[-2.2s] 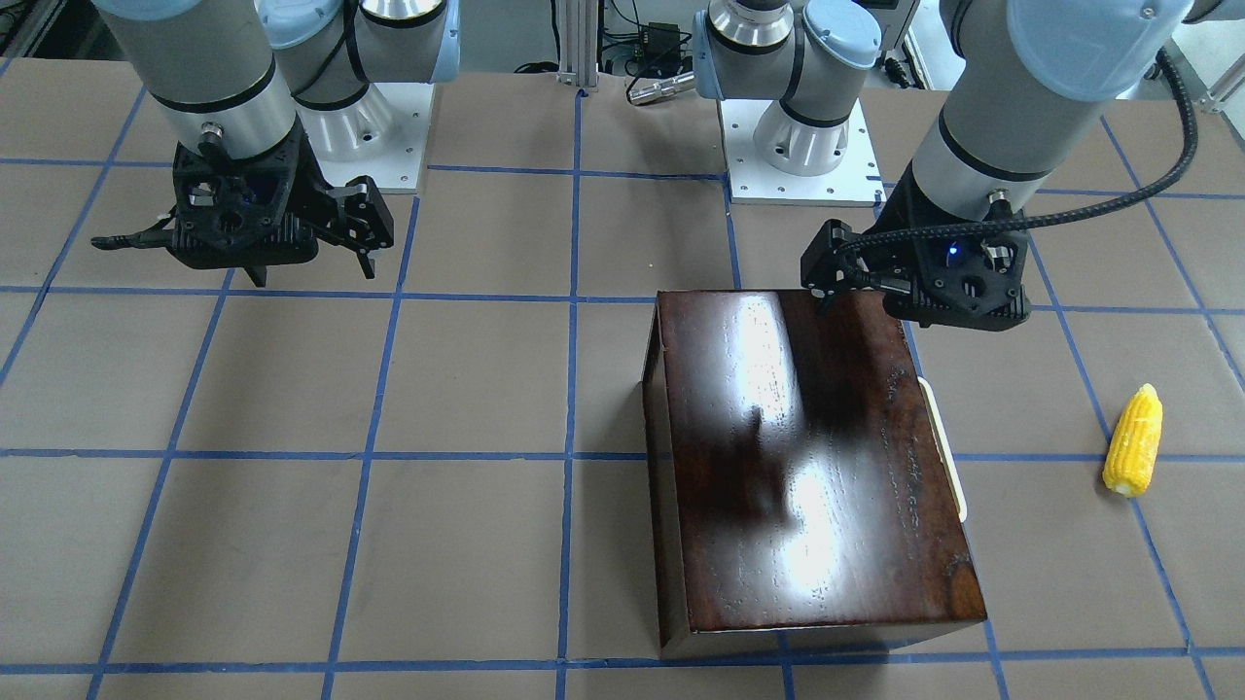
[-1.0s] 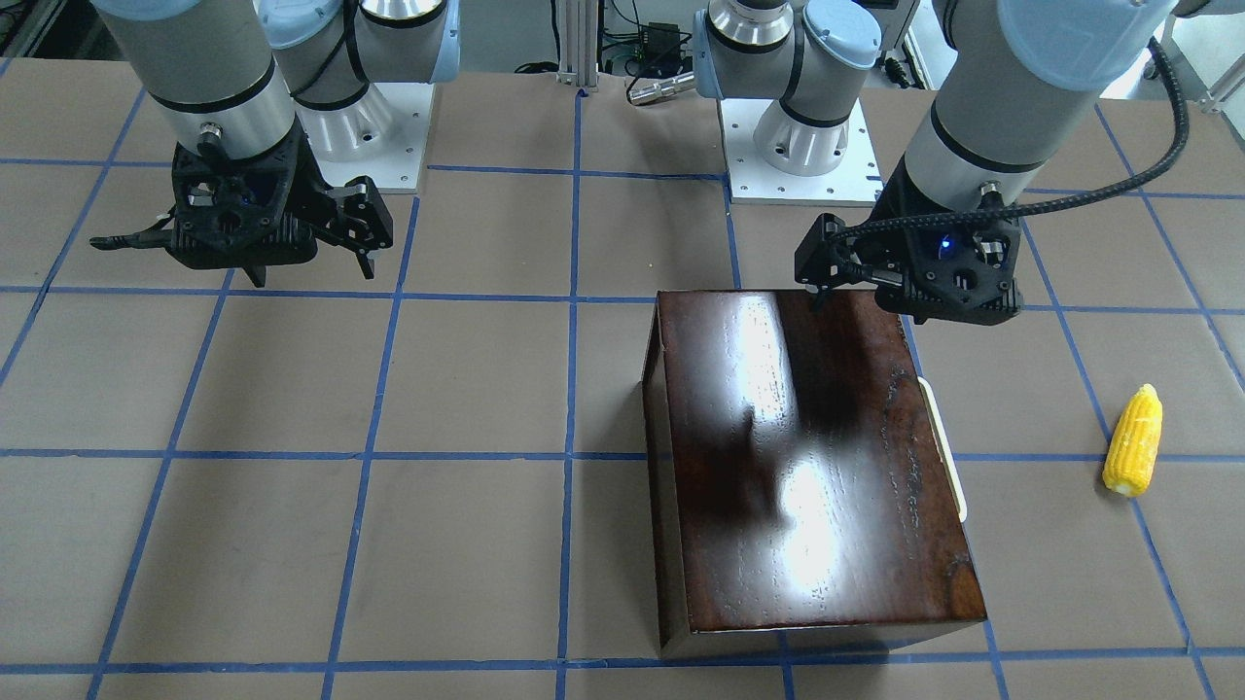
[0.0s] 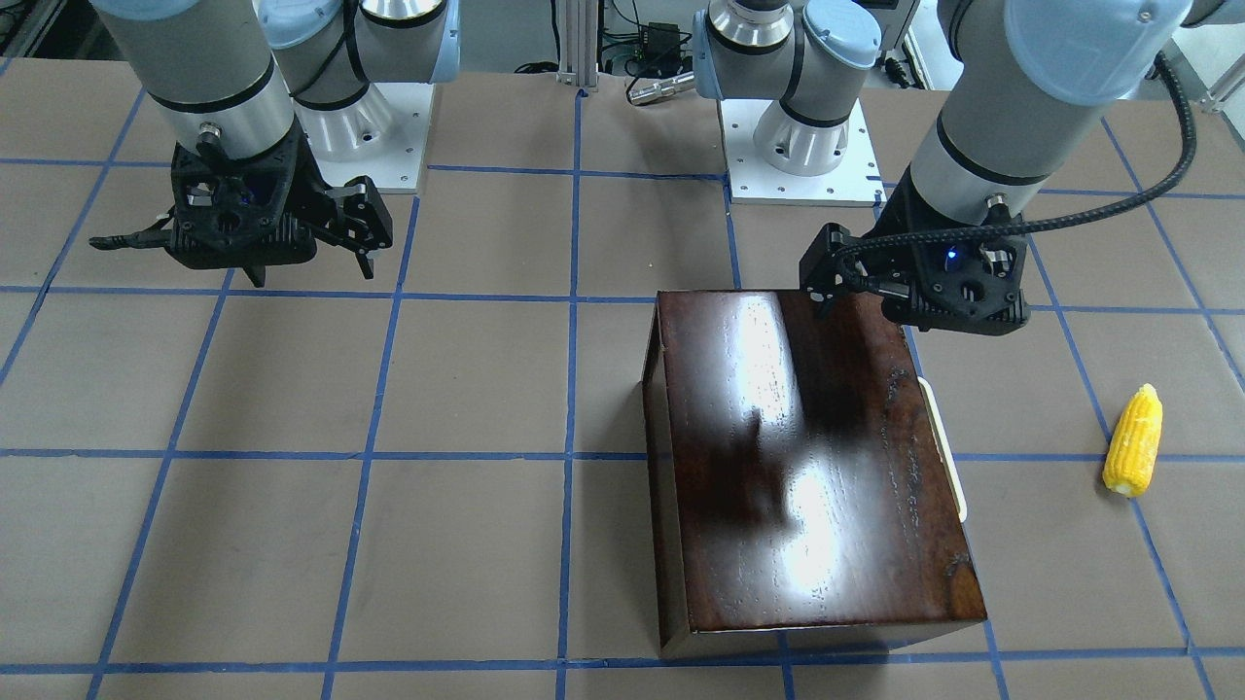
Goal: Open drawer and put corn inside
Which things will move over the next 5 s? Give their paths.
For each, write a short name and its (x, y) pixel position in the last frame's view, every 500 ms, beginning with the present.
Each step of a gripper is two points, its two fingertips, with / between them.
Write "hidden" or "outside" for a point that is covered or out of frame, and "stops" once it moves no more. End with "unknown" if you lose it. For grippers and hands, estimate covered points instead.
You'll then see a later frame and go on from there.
robot's left gripper: (914, 324)/(819, 312) (936, 325)/(840, 315) (1054, 334)/(962, 329) (1112, 363)/(1027, 353) (1086, 419)/(1010, 401) (1035, 449)/(968, 428) (1016, 467)/(952, 449) (1007, 471)/(945, 453) (994, 476)/(935, 458) stops

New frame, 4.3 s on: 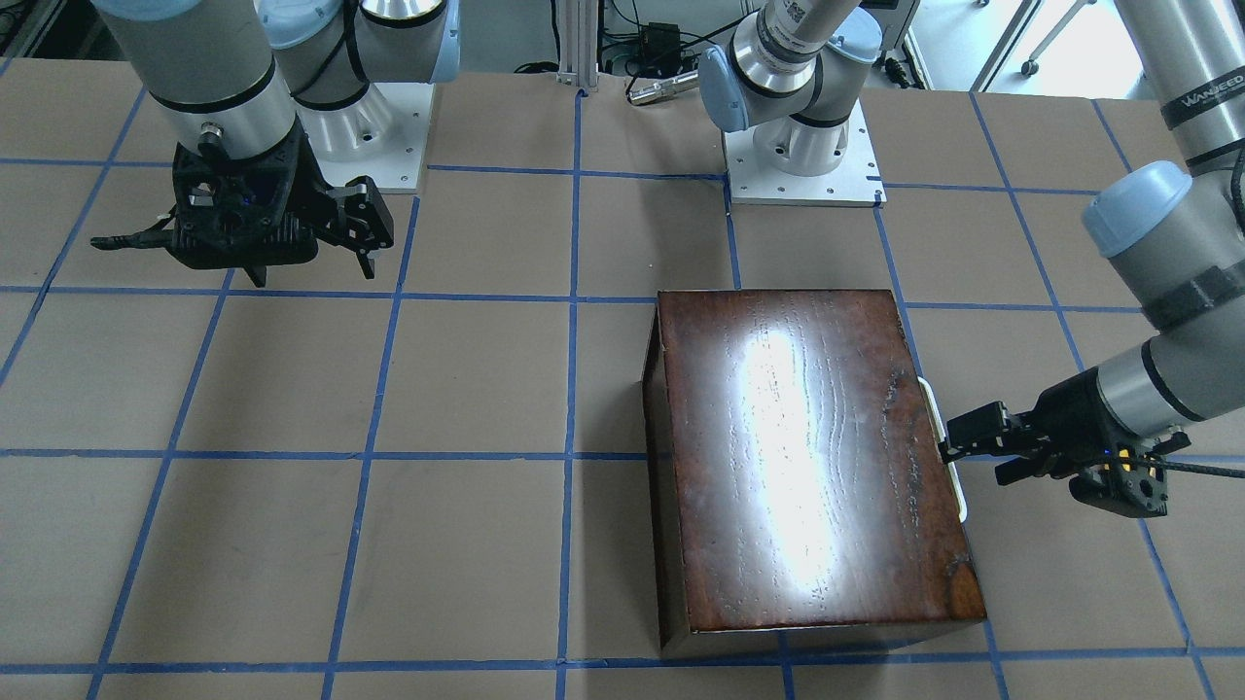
wooden drawer with white handle: (840, 459) (845, 459) (851, 459) (856, 459) (867, 460) (879, 460) (893, 461) (910, 462) (928, 463) (946, 463) (958, 463)
robot's left gripper: (991, 477)/(933, 459) (989, 480)/(930, 463) (996, 482)/(937, 464) (1010, 482)/(949, 464) (1031, 489)/(966, 469) (1043, 491)/(978, 470) (1064, 494)/(998, 472) (1081, 494)/(1015, 472) (1096, 499)/(1029, 476) (1117, 499)/(1051, 477) (1133, 500)/(1065, 478)

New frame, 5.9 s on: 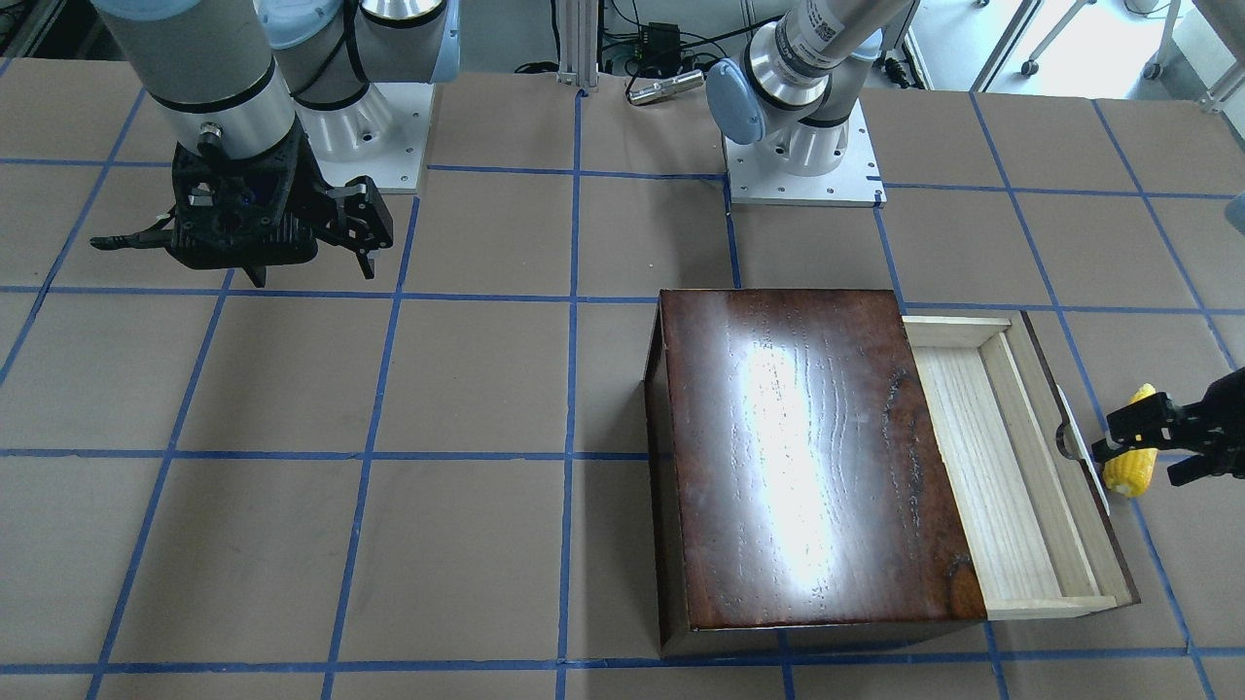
yellow corn cob: (1132, 441) (1132, 441) (1132, 441) (1132, 441) (1132, 441) (1132, 441) (1132, 441) (1134, 441) (1158, 442) (1182, 443) (1199, 439)
robot's left gripper: (1166, 479)/(1095, 458) (1221, 459)/(1146, 436) (1239, 443)/(1164, 404) (1216, 443)/(1150, 396) (1192, 451)/(1134, 403) (1173, 459)/(1118, 412) (1159, 464)/(1105, 418) (1156, 465)/(1101, 420) (1149, 446)/(1122, 424) (1177, 447)/(1149, 426) (1236, 433)/(1211, 420)

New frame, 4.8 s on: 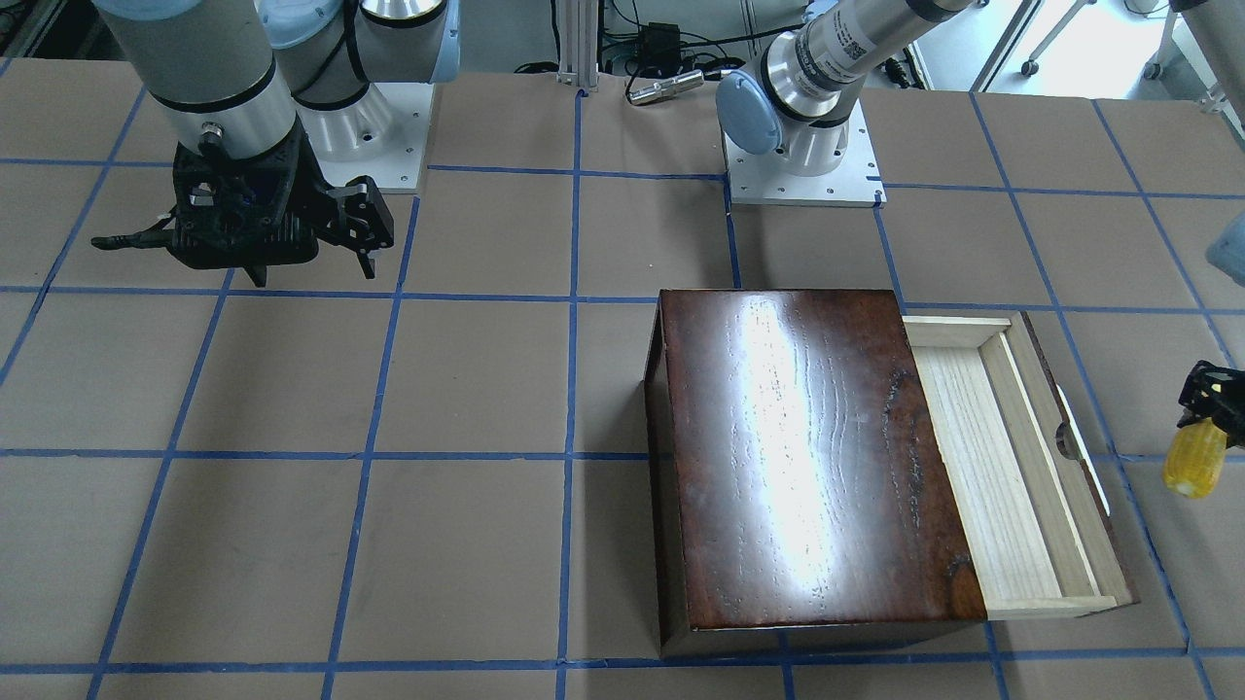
yellow corn cob: (1198, 443) (1200, 431) (1203, 419) (1182, 412) (1088, 419) (1017, 425) (998, 429) (995, 442) (994, 455) stops
robot's left gripper: (1222, 442)/(1192, 423) outside/(1230, 411) (1236, 414)/(1210, 404) (1168, 403)/(1142, 396) (1066, 409)/(1042, 405) (1007, 411)/(985, 408) (993, 420)/(972, 417) (989, 442)/(969, 440) (1001, 448)/(964, 443) (1043, 442)/(965, 432) (1049, 413)/(961, 411)

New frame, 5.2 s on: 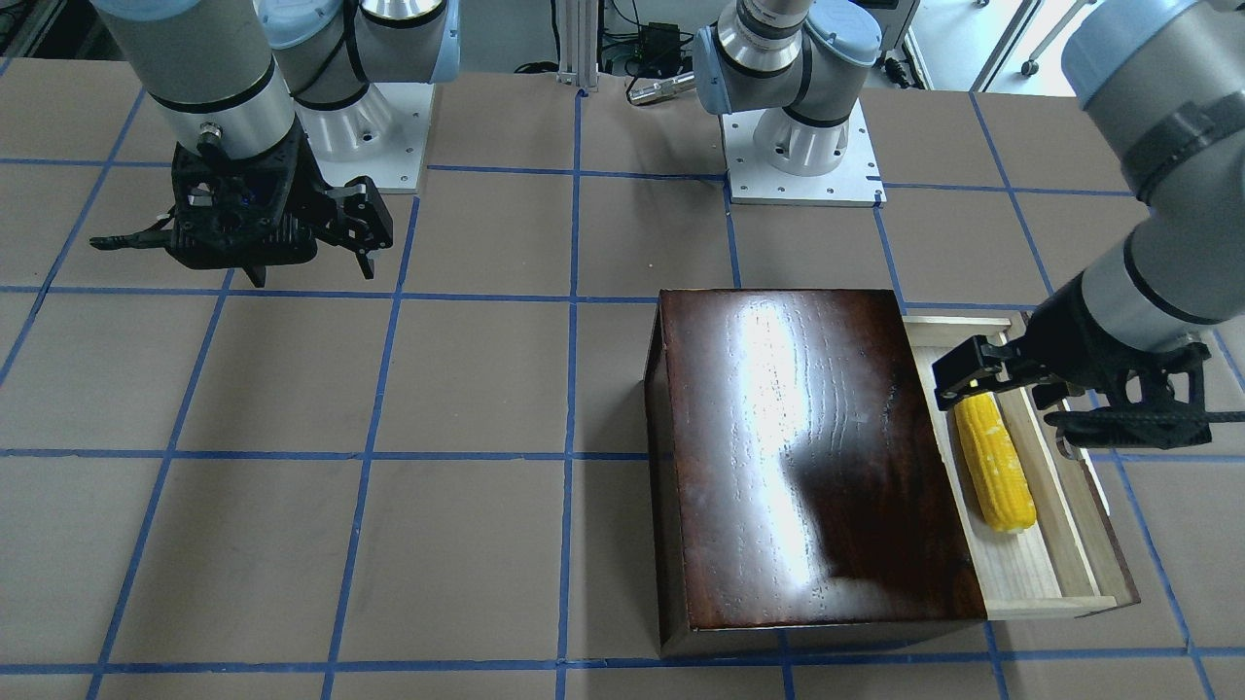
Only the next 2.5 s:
robot's left gripper: (1007, 392)/(917, 394) (922, 348)/(831, 347) (899, 322)/(811, 322) (895, 292)/(808, 291) (893, 286)/(806, 287) (889, 282)/(800, 283)

